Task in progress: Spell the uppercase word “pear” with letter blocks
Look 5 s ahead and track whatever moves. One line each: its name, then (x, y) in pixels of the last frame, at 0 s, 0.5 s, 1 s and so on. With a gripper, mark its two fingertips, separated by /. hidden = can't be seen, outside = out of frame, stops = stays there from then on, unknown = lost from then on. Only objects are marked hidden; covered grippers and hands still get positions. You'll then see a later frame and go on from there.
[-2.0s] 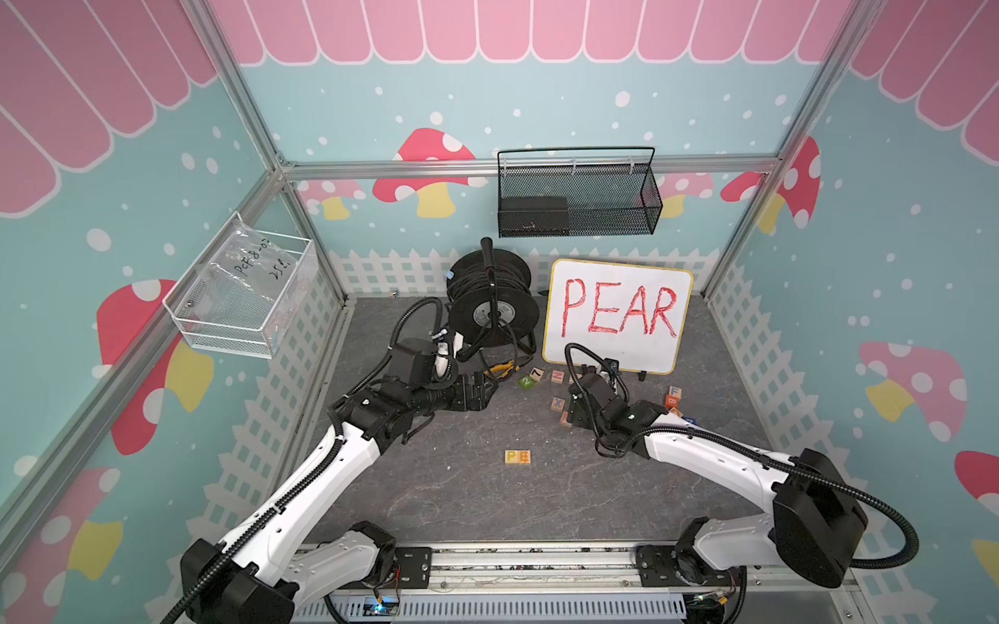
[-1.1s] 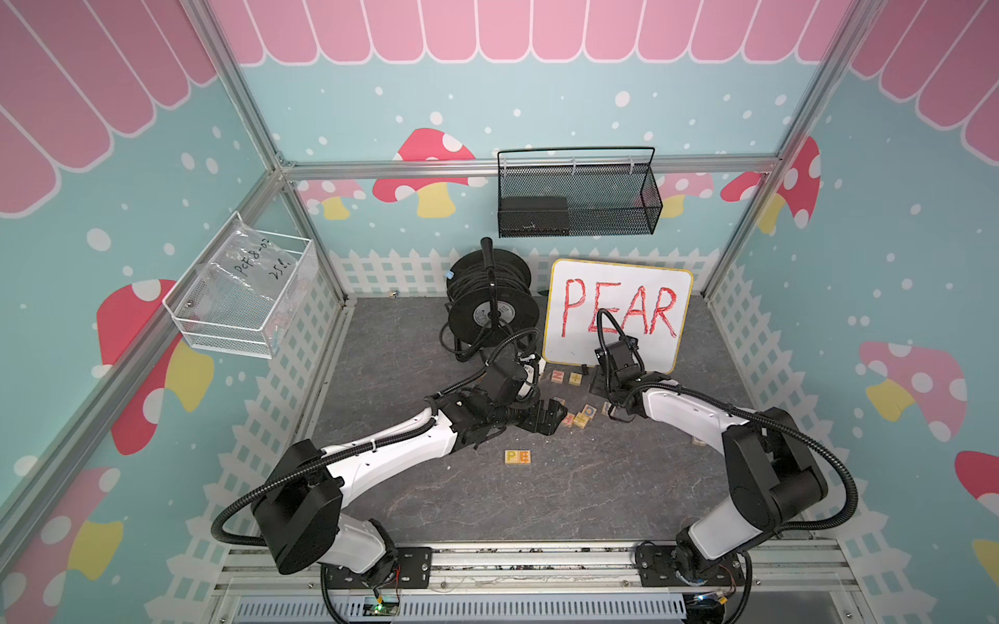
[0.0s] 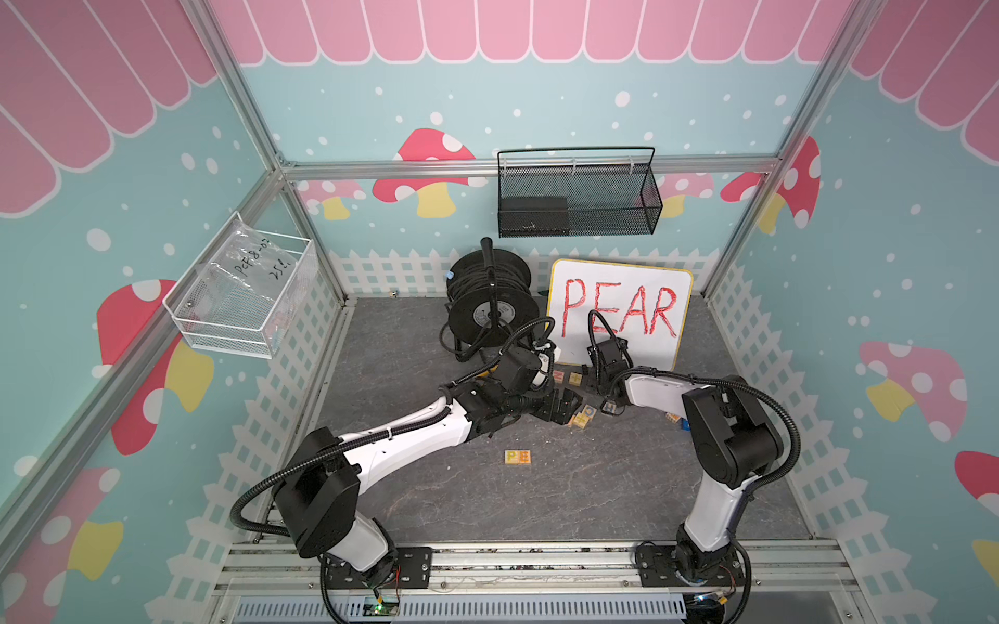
left gripper: (568, 423)/(582, 399) (561, 425)/(575, 400) (554, 427)/(568, 401) (533, 435)/(545, 406) (500, 444)/(511, 411) (488, 451)/(499, 415) (487, 455)/(497, 419) (484, 453)/(493, 417) stops
right gripper: (590, 388)/(593, 376) (591, 390)/(595, 377) (593, 391)/(596, 379) (576, 426)/(579, 412) (556, 471)/(557, 457) (544, 484)/(545, 470) (535, 479)/(537, 465) (531, 478)/(535, 463) (531, 479)/(535, 461) (538, 474)/(541, 455) (551, 473)/(552, 454)

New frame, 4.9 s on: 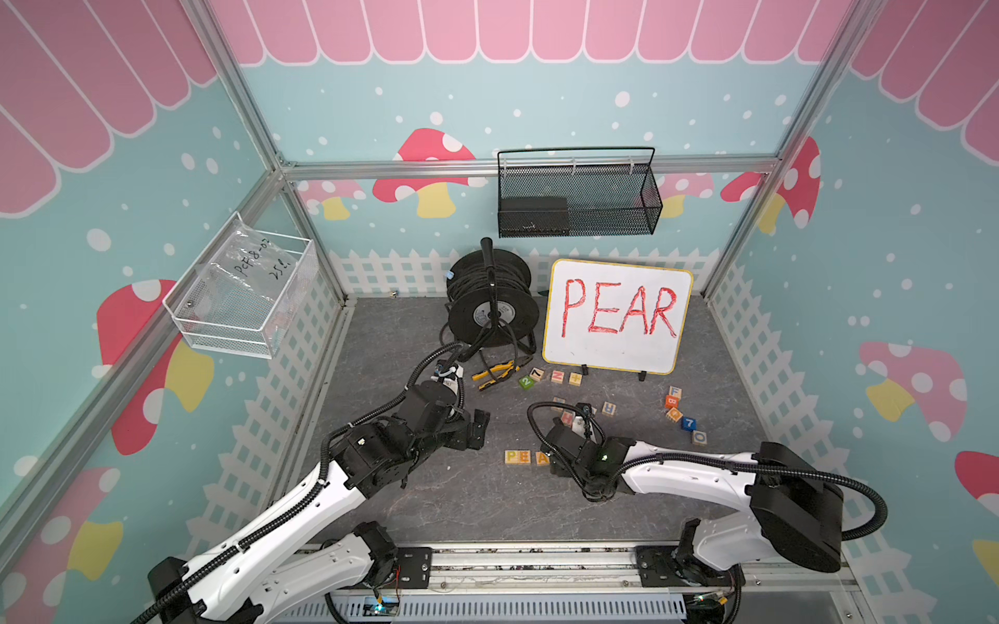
left gripper: (481, 448)/(490, 413) (481, 446)/(490, 413) (481, 446)/(490, 413) (481, 446)/(490, 412) (482, 446)/(491, 412) (490, 446)/(499, 414) (510, 432)/(524, 404) (523, 431)/(537, 406) (522, 429)/(536, 404) stops
right gripper: (551, 473)/(553, 454) (548, 475)/(550, 458) (546, 476)/(548, 459) (543, 475)/(544, 458) (543, 470)/(545, 453) (561, 444)/(564, 424) (593, 424)/(598, 404) (596, 420)/(602, 401) (595, 419)/(601, 402) (595, 417)/(600, 402) (588, 422)/(590, 405)

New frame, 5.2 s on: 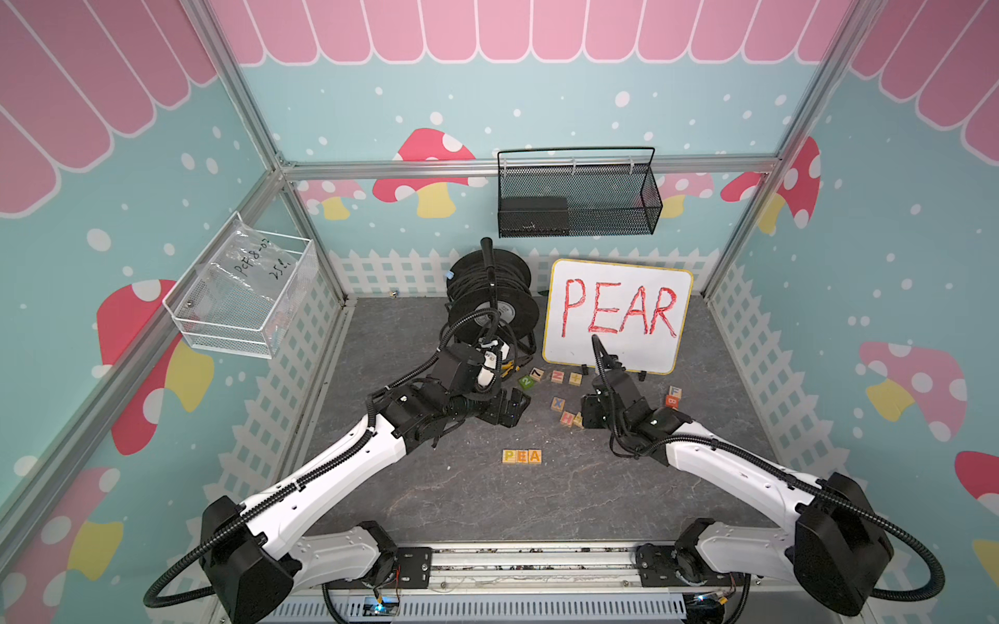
left gripper: (515, 426)/(529, 398) (499, 437)/(513, 406) (489, 443)/(501, 410) stops
right gripper: (584, 426)/(584, 407) (564, 463)/(563, 444) (553, 485)/(551, 466) (556, 489)/(554, 468) (561, 490)/(560, 469) (567, 487)/(567, 466) (564, 495)/(562, 471) (557, 491)/(556, 470) (564, 485)/(564, 465) (567, 474)/(567, 454) (564, 466)/(566, 445)

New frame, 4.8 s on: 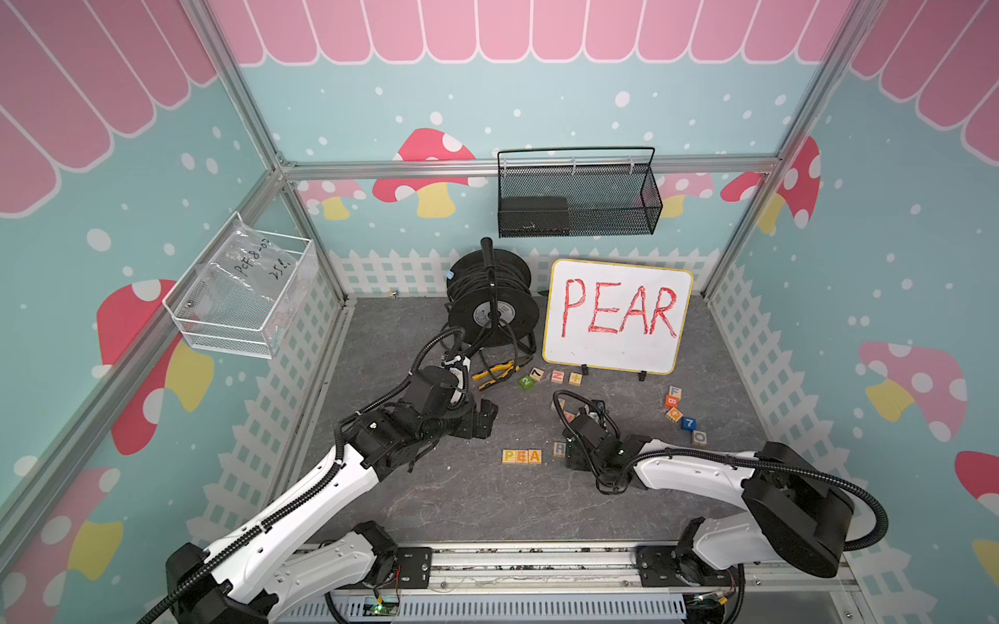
right gripper: (567, 466)/(568, 446) (561, 465)/(562, 444) (555, 463)/(557, 443) (552, 463)/(554, 444) (547, 465)/(550, 446) (543, 468)/(546, 449) (542, 472)/(545, 451) (542, 472)/(545, 452) (543, 471)/(546, 451) (564, 468)/(565, 449) (570, 471)/(570, 452)

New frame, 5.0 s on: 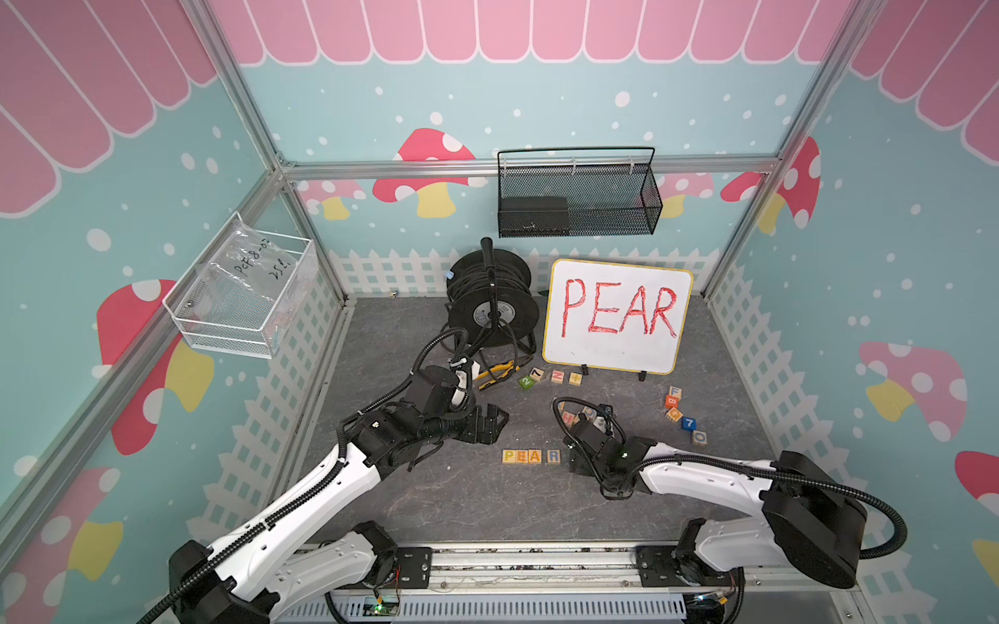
left gripper: (495, 443)/(509, 413) (496, 443)/(509, 413) (496, 443)/(509, 413) (496, 442)/(509, 413) (495, 438)/(506, 409) (479, 417)/(488, 389) (390, 399)/(435, 380) (347, 396)/(410, 379) (355, 394)/(414, 376) stops
right gripper: (570, 471)/(570, 452) (565, 473)/(565, 452) (559, 472)/(559, 452) (555, 471)/(556, 452) (559, 456)/(561, 436) (584, 418)/(588, 396) (616, 386)/(659, 379) (634, 382)/(706, 387) (639, 386)/(709, 390) (643, 384)/(708, 386) (650, 388)/(711, 387)

